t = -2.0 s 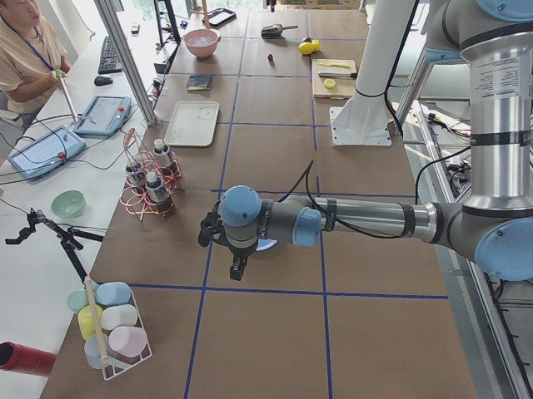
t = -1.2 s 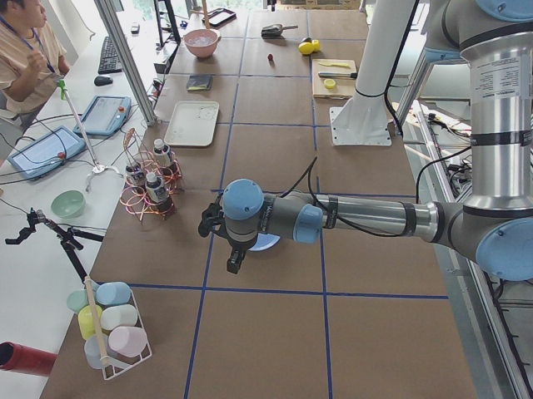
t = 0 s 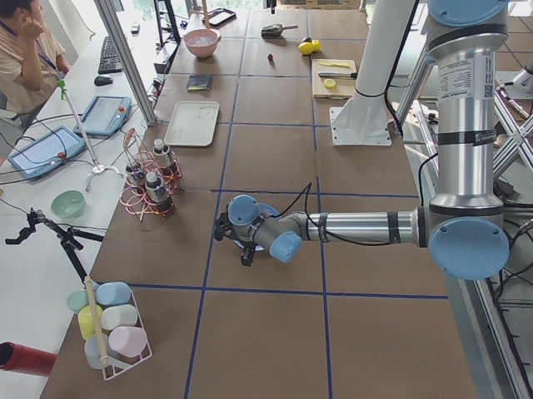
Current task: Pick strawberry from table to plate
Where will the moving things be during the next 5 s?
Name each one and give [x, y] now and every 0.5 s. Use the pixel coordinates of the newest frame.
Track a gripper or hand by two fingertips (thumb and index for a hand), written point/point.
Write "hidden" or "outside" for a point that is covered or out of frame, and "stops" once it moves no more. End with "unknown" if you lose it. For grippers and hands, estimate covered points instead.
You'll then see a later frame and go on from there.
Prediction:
blue plate: [256, 227] [256, 227] [256, 227] [256, 227] [257, 223] [258, 198] [262, 153] [269, 115] [273, 118] stops
hand in image (person's right) on the left: [34, 21]/[32, 17] [33, 20]/[30, 16] [33, 20]/[29, 16] [33, 20]/[28, 16] [36, 24]/[39, 20] [50, 29]/[55, 23] [61, 44]/[67, 42] [66, 59]/[72, 60] stops
robot's left gripper: [251, 260]/[258, 236] [250, 263]/[255, 242] [251, 260]/[256, 241] [252, 258]/[256, 243] [255, 248]/[256, 246] [255, 212]/[255, 210] [260, 155]/[260, 154] [272, 130]/[272, 129] [275, 135]/[275, 134] [276, 136]/[276, 135] [274, 134]/[274, 122]
robot's right gripper: [273, 18]/[269, 12] [273, 20]/[268, 14] [273, 20]/[269, 15] [273, 20]/[269, 15] [273, 20]/[269, 15] [274, 20]/[269, 16] [274, 21]/[269, 17] [274, 21]/[269, 17] [274, 22]/[269, 18] [274, 25]/[269, 21] [273, 41]/[270, 37]

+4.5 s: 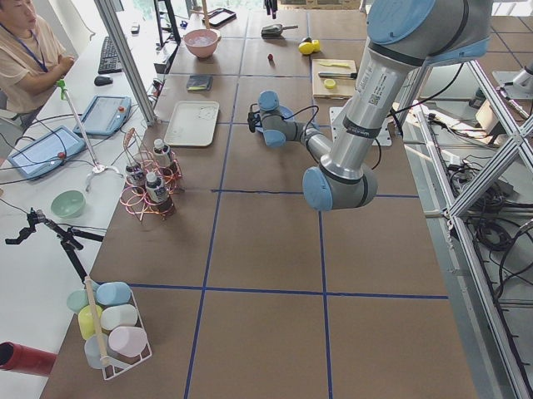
robot's left gripper: [276, 136]/[275, 135] [275, 135]/[274, 122] [273, 131]/[272, 118] [273, 132]/[272, 118] [273, 132]/[272, 118] [273, 133]/[272, 118] [273, 133]/[272, 119] [273, 132]/[272, 117] [274, 131]/[273, 116] [272, 137]/[271, 122] [272, 141]/[270, 125]
robot's right gripper: [274, 24]/[269, 21] [273, 39]/[270, 35] [274, 61]/[273, 55] [273, 65]/[273, 58] [272, 65]/[272, 59] [270, 64]/[270, 58] [270, 63]/[270, 59] [268, 62]/[269, 59] [268, 76]/[270, 75] [271, 106]/[273, 104] [273, 122]/[275, 119]

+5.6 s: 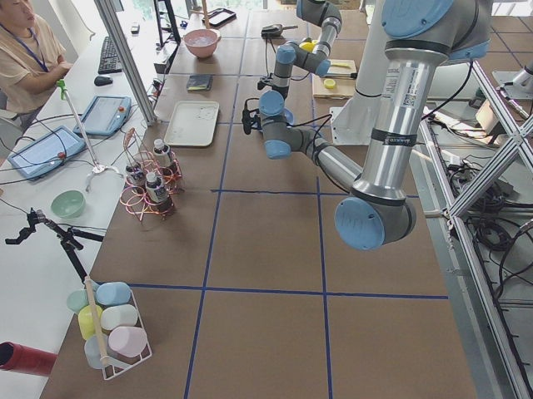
robot's left gripper: [271, 142]/[270, 125] [271, 142]/[270, 125] [271, 143]/[270, 126] [272, 144]/[270, 127] [269, 152]/[268, 131] [256, 182]/[259, 161] [240, 231]/[252, 210] [233, 273]/[246, 248] [248, 282]/[256, 254] [251, 284]/[258, 255] [244, 276]/[253, 248]
robot's right gripper: [274, 124]/[276, 121] [272, 123]/[275, 120] [272, 123]/[274, 120] [271, 123]/[277, 115] [273, 99]/[279, 92] [271, 64]/[272, 57] [266, 33]/[265, 26] [267, 20]/[265, 14] [265, 15]/[263, 10] stops

